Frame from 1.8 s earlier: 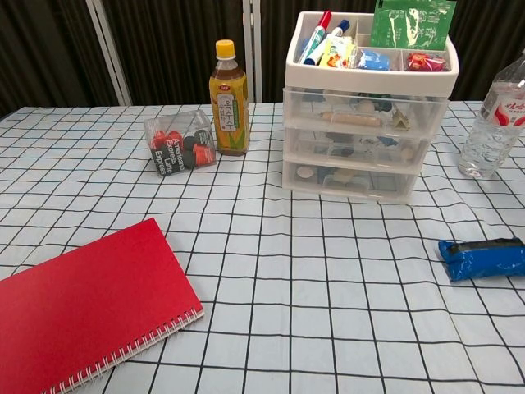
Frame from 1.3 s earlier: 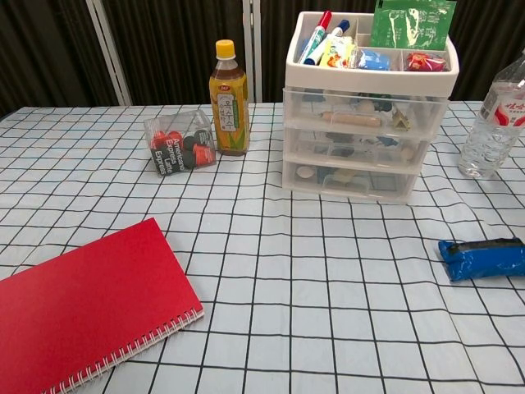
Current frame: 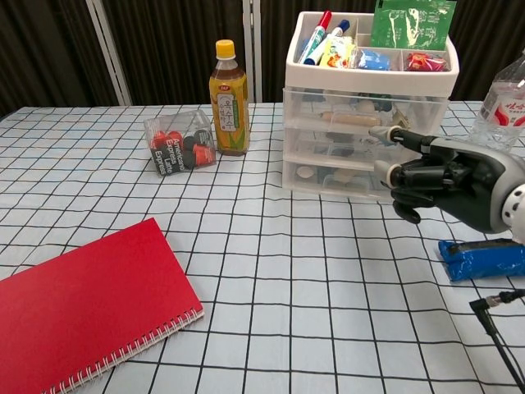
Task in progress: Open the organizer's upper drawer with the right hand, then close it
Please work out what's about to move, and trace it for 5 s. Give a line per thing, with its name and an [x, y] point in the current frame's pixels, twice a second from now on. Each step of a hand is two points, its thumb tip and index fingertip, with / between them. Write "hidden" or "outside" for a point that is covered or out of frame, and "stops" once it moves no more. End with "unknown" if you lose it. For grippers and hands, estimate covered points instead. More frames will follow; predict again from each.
white plastic desk organizer: [365, 107] [365, 107] [365, 107] [362, 107] [359, 107] [356, 108] stops
clear plastic upper drawer: [364, 105] [364, 105] [364, 105] [362, 105] [357, 106] [352, 111] [348, 117] stops
right robot hand: [377, 166]/[371, 131] [350, 163]/[350, 129] [339, 155]/[342, 123] [332, 153]/[333, 123] [328, 152]/[325, 125] [333, 160]/[328, 128] [341, 169]/[333, 132] [363, 184]/[344, 124] [392, 174]/[366, 107] [384, 164]/[358, 106] [363, 158]/[340, 106]

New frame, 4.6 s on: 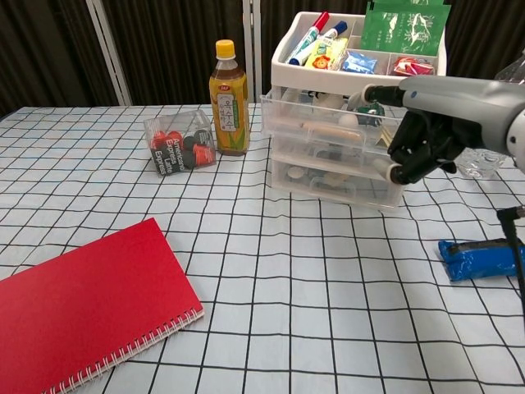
clear plastic upper drawer: [348, 117] [348, 117] [346, 124] [345, 129] [345, 132] [345, 136] stops
small white drawstring pouch: [327, 101] [327, 101] [324, 107] [320, 113] [319, 116] [318, 120] stops
right robot hand: [376, 163]/[349, 108] [360, 157]/[338, 105] [353, 150]/[332, 119] [347, 146]/[327, 131] [349, 149]/[327, 136] [353, 154]/[331, 143] [345, 157]/[320, 114] [339, 149]/[309, 108] [338, 118]/[309, 91] [334, 115]/[311, 81] [329, 112]/[320, 83]

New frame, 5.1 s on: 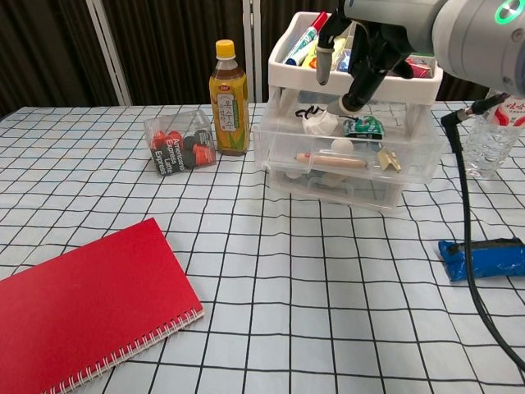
right robot hand: [329, 108]/[322, 83] [338, 112]/[334, 89] [336, 114]/[332, 92] [336, 116]/[323, 92] [342, 109]/[321, 85] [349, 116]/[320, 91] [347, 118]/[310, 90] [339, 124]/[304, 98] [335, 130]/[305, 103] [334, 131]/[303, 106] [333, 131]/[299, 108]

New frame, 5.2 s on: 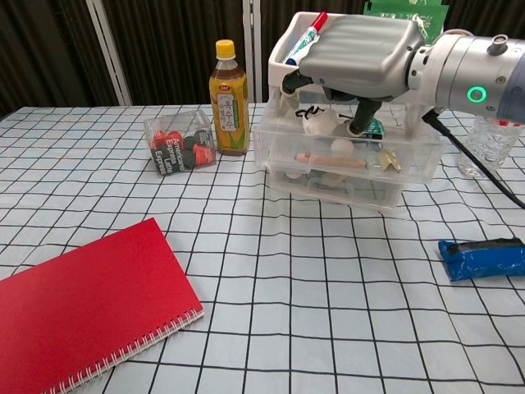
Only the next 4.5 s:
small white drawstring pouch: [319, 122] [319, 122] [317, 123] [316, 123] [318, 119] [341, 94] [404, 43] [499, 61] [505, 205] [518, 186]
right robot hand: [333, 130]/[295, 108] [335, 130]/[303, 112] [332, 131]/[317, 119] [328, 128]/[322, 120] [332, 122]/[328, 114] [357, 96]/[353, 88] [423, 48]/[418, 36] [522, 26]/[517, 11] outside outside

